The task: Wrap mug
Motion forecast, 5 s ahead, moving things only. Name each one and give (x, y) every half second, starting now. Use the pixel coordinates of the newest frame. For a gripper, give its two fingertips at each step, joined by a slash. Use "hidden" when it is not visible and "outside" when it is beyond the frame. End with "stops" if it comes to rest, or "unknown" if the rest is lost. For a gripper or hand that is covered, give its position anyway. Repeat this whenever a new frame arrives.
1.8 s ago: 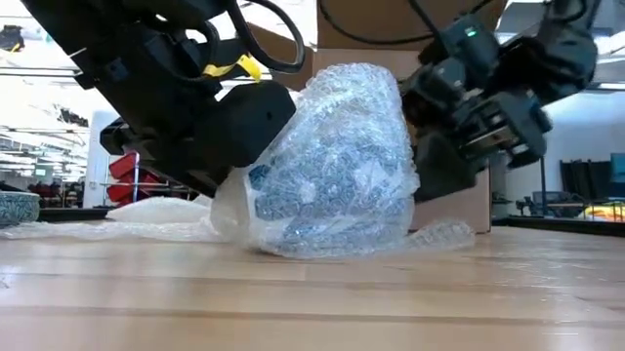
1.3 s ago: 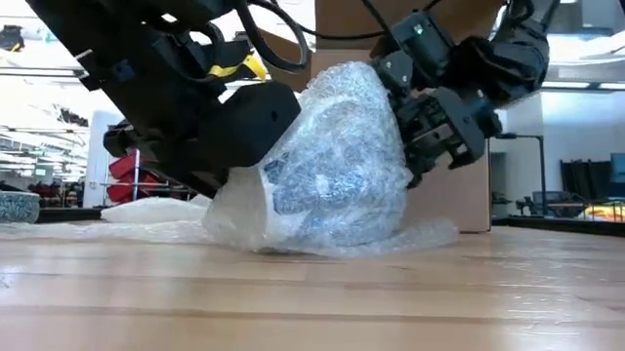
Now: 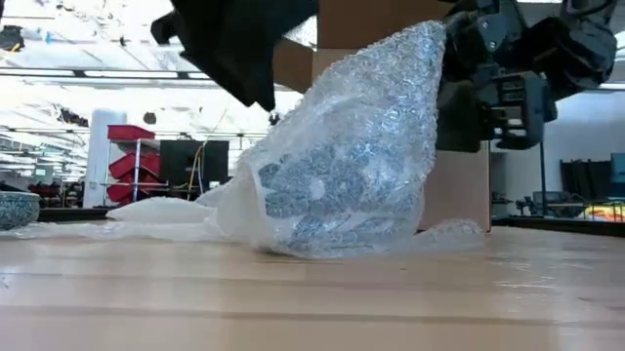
bubble-wrapped blue mug: (334, 164) (294, 164) (300, 168) (317, 164) hidden hidden hidden hidden hidden hidden hidden
open cardboard box: (399, 122) (399, 122) (399, 122) (399, 122) (399, 122) (399, 122) (399, 122) (397, 121) (388, 117) stops
left gripper: (248, 106)/(270, 111) (167, 145)/(191, 144) (184, 156)/(206, 155) (195, 97)/(220, 97) (208, 63)/(233, 57) (222, 29)/(247, 18) (231, 23)/(257, 11) (241, 27)/(266, 15) (245, 24)/(271, 11) (249, 22)/(275, 9) (250, 21)/(276, 9)
right gripper: (404, 148)/(394, 137) (339, 170)/(329, 158) (320, 164)/(310, 152) (330, 160)/(320, 148) outside outside outside outside (372, 93)/(362, 86) (357, 134)/(346, 126) (363, 136)/(345, 126)

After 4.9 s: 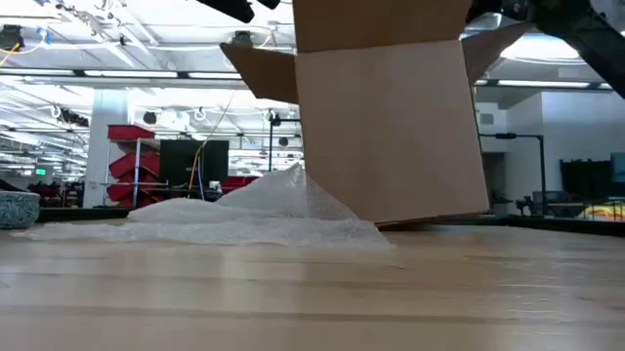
open cardboard box: (384, 113) (397, 121) stops
clear bubble wrap sheet: (238, 218) (238, 218) (238, 218) (238, 218) (238, 218) (238, 218) (238, 218) (238, 218) (252, 235) (262, 249) (264, 252)
left gripper: (250, 21)/(275, 9) (250, 21)/(276, 8) (252, 23)/(278, 10) (253, 25)/(280, 12) (255, 27)/(282, 15) (262, 35)/(290, 21) (261, 85)/(290, 75) (251, 200)/(278, 200) (313, 176)/(357, 143) (239, 190)/(280, 174) (218, 227)/(271, 193)
right gripper: (359, 141)/(344, 132) (376, 112)/(352, 102) outside outside outside outside outside outside outside outside outside

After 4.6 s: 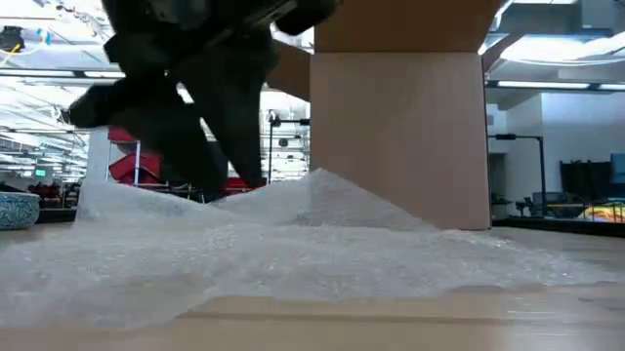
clear bubble wrap sheet: (264, 252) (264, 252) (271, 255) (301, 271) stops
gray and white patterned mug: hidden hidden hidden hidden hidden hidden (389, 8) (305, 111) (275, 163) (267, 168) (265, 170)
left gripper: (217, 196)/(256, 187) (219, 235)/(274, 194) (209, 244)/(255, 250) (271, 203)/(309, 174) (233, 215)/(271, 191) (159, 166)/(199, 140) (59, 70)/(96, 45) outside outside outside (166, 69)/(186, 54)
right gripper: outside outside outside outside outside outside outside (309, 62)/(319, 62) (274, 123)/(287, 123) (270, 111)/(282, 108) (327, 93)/(346, 84)

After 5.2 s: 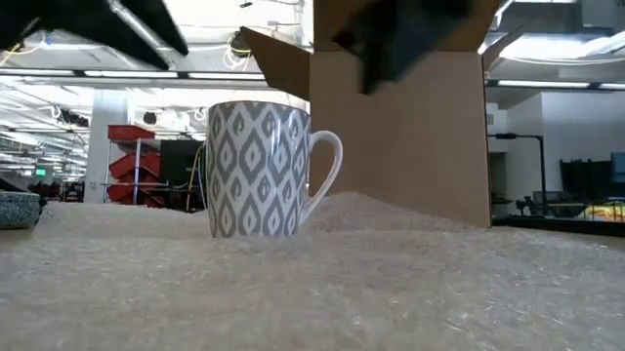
clear bubble wrap sheet: (301, 271) (301, 271) (301, 271) (301, 272) (299, 269) (296, 263) (282, 236) (275, 215) (280, 204) (288, 197) (288, 207)
left gripper: (166, 69)/(186, 54) (163, 103)/(179, 102) (133, 159)/(154, 168) (124, 206)/(150, 211) (144, 205)/(159, 205) (177, 154)/(184, 152) (207, 43)/(215, 42) outside outside (54, 49)/(68, 47) outside
right gripper: (366, 94)/(393, 81) (520, 114)/(535, 102) (563, 125)/(607, 108) (541, 127)/(601, 108) (533, 125)/(589, 106) (521, 114)/(577, 93) (506, 108)/(562, 83) (507, 106)/(563, 80) (508, 93)/(563, 69) (508, 77)/(561, 56) (583, 83)/(611, 65)

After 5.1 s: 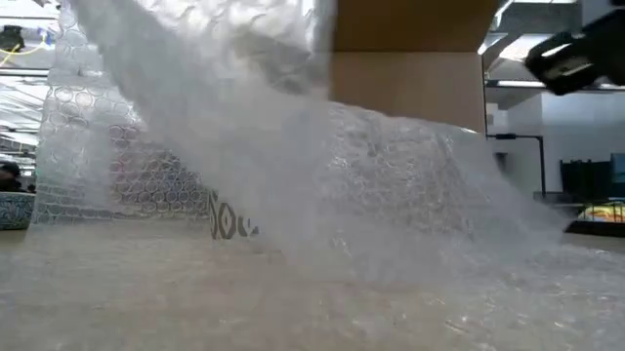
clear bubble wrap sheet: (287, 210) (287, 210) (274, 222) (274, 224) (277, 224) (277, 220) (272, 211) (261, 204) (270, 215) (276, 230) (267, 229)
gray and white patterned mug: (265, 170) (265, 170) (265, 170) (286, 168) (313, 167) (334, 171) (345, 183) (332, 173) (299, 163) (271, 174) (271, 175)
left gripper: outside outside (76, 41)/(88, 39) (102, 83)/(114, 78) (133, 135)/(146, 127) (139, 150)/(155, 139) (106, 110)/(128, 98) (92, 109)/(113, 94) (86, 94)/(103, 75) outside (187, 86)/(224, 81)
right gripper: (602, 86)/(623, 68) outside (535, 251)/(596, 269) (502, 247)/(562, 262) (460, 243)/(521, 253) (426, 210)/(474, 216) (403, 136)/(419, 136) (360, 122)/(370, 127) (288, 101)/(296, 107) (274, 120)/(286, 125) (325, 144)/(337, 148)

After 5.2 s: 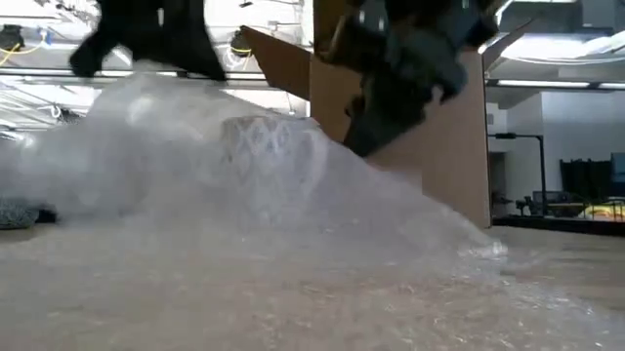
clear bubble wrap sheet: (264, 228) (274, 223) (285, 218) (291, 216) (291, 219) (291, 222) (288, 224) (280, 229) (271, 234) stops
left gripper: (187, 86)/(224, 81) (167, 64)/(194, 59) (147, 42)/(164, 37) (139, 56)/(151, 48) (150, 123)/(164, 107) (161, 189)/(177, 167) (145, 253)/(164, 254) outside outside outside outside
right gripper: (346, 154)/(357, 158) (355, 106)/(366, 110) (364, 58)/(375, 63) (366, 40)/(378, 45) (359, 67)/(369, 72) (352, 94)/(361, 98) (367, 93)/(377, 105) (369, 86)/(379, 120) (371, 78)/(382, 135) (317, 69)/(357, 98) (285, 64)/(343, 76)

